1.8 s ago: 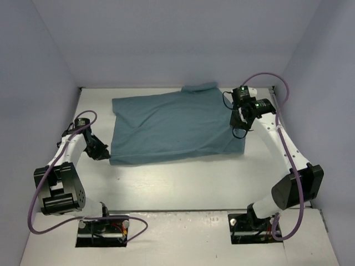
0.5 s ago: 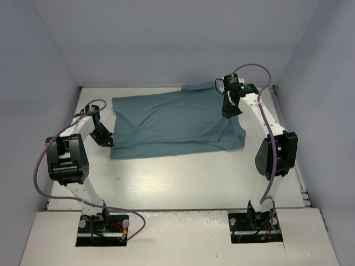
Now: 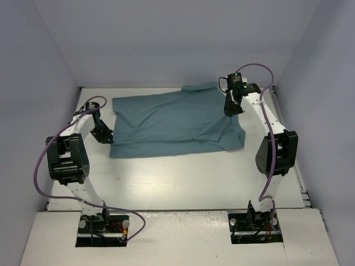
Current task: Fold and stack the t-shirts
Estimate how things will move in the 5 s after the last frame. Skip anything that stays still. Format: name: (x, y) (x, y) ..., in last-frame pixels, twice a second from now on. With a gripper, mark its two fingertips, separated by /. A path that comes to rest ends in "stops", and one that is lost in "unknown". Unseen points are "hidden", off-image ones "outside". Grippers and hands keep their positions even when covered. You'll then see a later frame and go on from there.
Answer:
blue-gray t-shirt: (177, 122) (178, 121) (178, 121) (178, 121) (178, 121) (178, 121) (178, 127) (178, 131) stops
robot's left gripper: (110, 143)/(111, 141) (109, 140)/(110, 138) (105, 138)/(114, 131) (123, 124)/(136, 118) (119, 138)/(132, 133) (116, 149)/(129, 144) (113, 158)/(126, 152) (106, 147)/(120, 140) (105, 157)/(120, 151) stops
robot's right gripper: (229, 113)/(230, 114) (229, 108)/(231, 108) (227, 111)/(228, 112) (224, 115)/(225, 116) (231, 116)/(240, 118) (232, 139)/(238, 141) (244, 151)/(249, 154) (225, 131)/(232, 132) (212, 146)/(218, 145) (212, 147)/(217, 148) (215, 147)/(219, 149)

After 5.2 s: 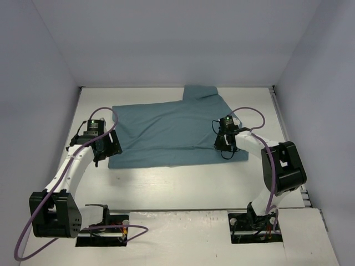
blue-gray t-shirt: (178, 131) (178, 131) (178, 131) (179, 132) (182, 133) (186, 134) (186, 135) (186, 135) (185, 137) stops
robot's left gripper: (104, 158)/(119, 152) (105, 158)/(120, 152) (106, 157)/(121, 153) (108, 159)/(122, 154) (114, 169)/(128, 163) (110, 179)/(122, 171) (108, 128)/(121, 122) (125, 137)/(136, 132) (123, 149)/(132, 144) (116, 112)/(128, 108) (115, 117)/(127, 116)
robot's right gripper: (216, 147)/(218, 148) (205, 125)/(207, 125) (193, 130)/(195, 130) (196, 127)/(204, 126) (228, 150)/(236, 152) (239, 160)/(247, 164) (241, 113)/(248, 116) (229, 124)/(235, 126) (227, 130)/(234, 132) (229, 103)/(235, 104) (225, 104)/(231, 105)

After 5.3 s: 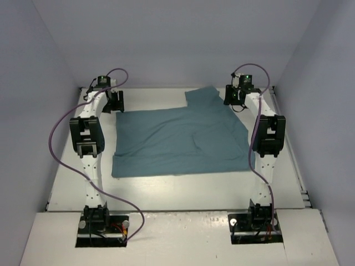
blue-gray t-shirt: (184, 139) (184, 139) (184, 139) (184, 139) (184, 138) (184, 137) (184, 140) (183, 144) (184, 146) (185, 148) (186, 149)
robot's left gripper: (112, 113)/(124, 112) (116, 113)/(125, 112) (120, 113)/(125, 112) (120, 113)/(125, 112) (122, 111)/(123, 111) (117, 108)/(119, 108) (114, 114)/(116, 113) (110, 119)/(112, 119) (112, 129)/(114, 128) (113, 139)/(115, 139) (108, 144)/(117, 142)
robot's right gripper: (224, 103)/(231, 103) (227, 107)/(233, 107) (223, 105)/(229, 105) (224, 105)/(226, 105) (225, 105)/(226, 105) (229, 99)/(231, 99) (231, 105)/(233, 105) (234, 114)/(235, 114) (238, 120)/(239, 120) (238, 132)/(239, 133) (240, 134)/(244, 135)

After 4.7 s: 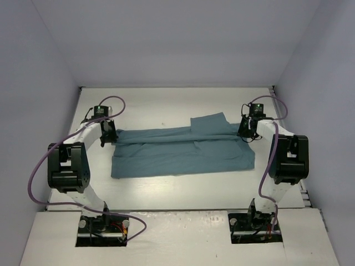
robot's left gripper: (113, 141)/(115, 141) (105, 140)/(116, 137) (122, 132)/(133, 130) (126, 134)/(137, 132) (125, 137)/(136, 135) stops
robot's right gripper: (239, 135)/(240, 135) (241, 130)/(247, 133) (234, 104)/(241, 105) (220, 111)/(227, 111) (219, 112)/(225, 111) (220, 113)/(226, 113) (223, 115)/(224, 114) (222, 115)/(223, 115) (227, 136)/(228, 136) (232, 150)/(233, 150) (235, 160)/(236, 161)

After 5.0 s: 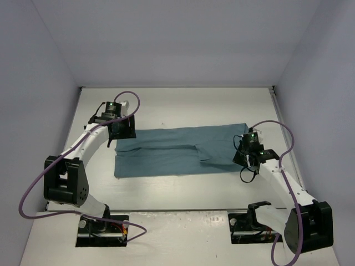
blue-gray t-shirt: (186, 151) (187, 151) (188, 149) (189, 148) (190, 146) (190, 147) (192, 147) (193, 146) (189, 146) (178, 147) (167, 148)
robot's left gripper: (125, 137)/(136, 136) (124, 140)/(136, 139) (125, 143)/(136, 142) (117, 144)/(127, 142) (133, 124)/(138, 123) (128, 135)/(132, 134) (103, 138)/(107, 136) (137, 130)/(145, 130) (131, 146)/(135, 145) (129, 169)/(138, 167) (130, 143)/(142, 142)
robot's right gripper: (234, 159)/(236, 160) (234, 152)/(246, 156) (230, 145)/(238, 147) (234, 135)/(241, 137) (226, 117)/(233, 118) (224, 123)/(231, 124) (228, 122)/(234, 123) (234, 122)/(243, 125) (228, 123)/(236, 125) (186, 108)/(196, 106) (210, 100)/(220, 101)

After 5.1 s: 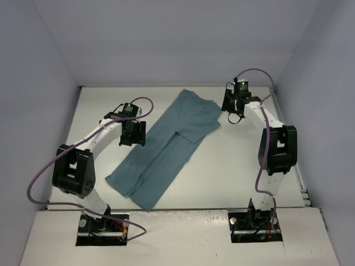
robot's left gripper: (131, 145)/(143, 145) (140, 141)/(151, 143) (143, 138)/(154, 140) (141, 142)/(152, 144) (138, 145)/(150, 146) (138, 144)/(149, 146) (163, 127)/(173, 132) (160, 132)/(170, 137) (157, 134)/(167, 139) stops
robot's right gripper: (222, 110)/(229, 111) (217, 124)/(223, 125) (217, 124)/(218, 125) (208, 115)/(209, 116) (210, 116)/(211, 117) (216, 122)/(217, 122) (213, 116)/(214, 116) (204, 116)/(205, 116) (196, 111)/(197, 112) (190, 118)/(194, 120) (193, 104)/(201, 105)

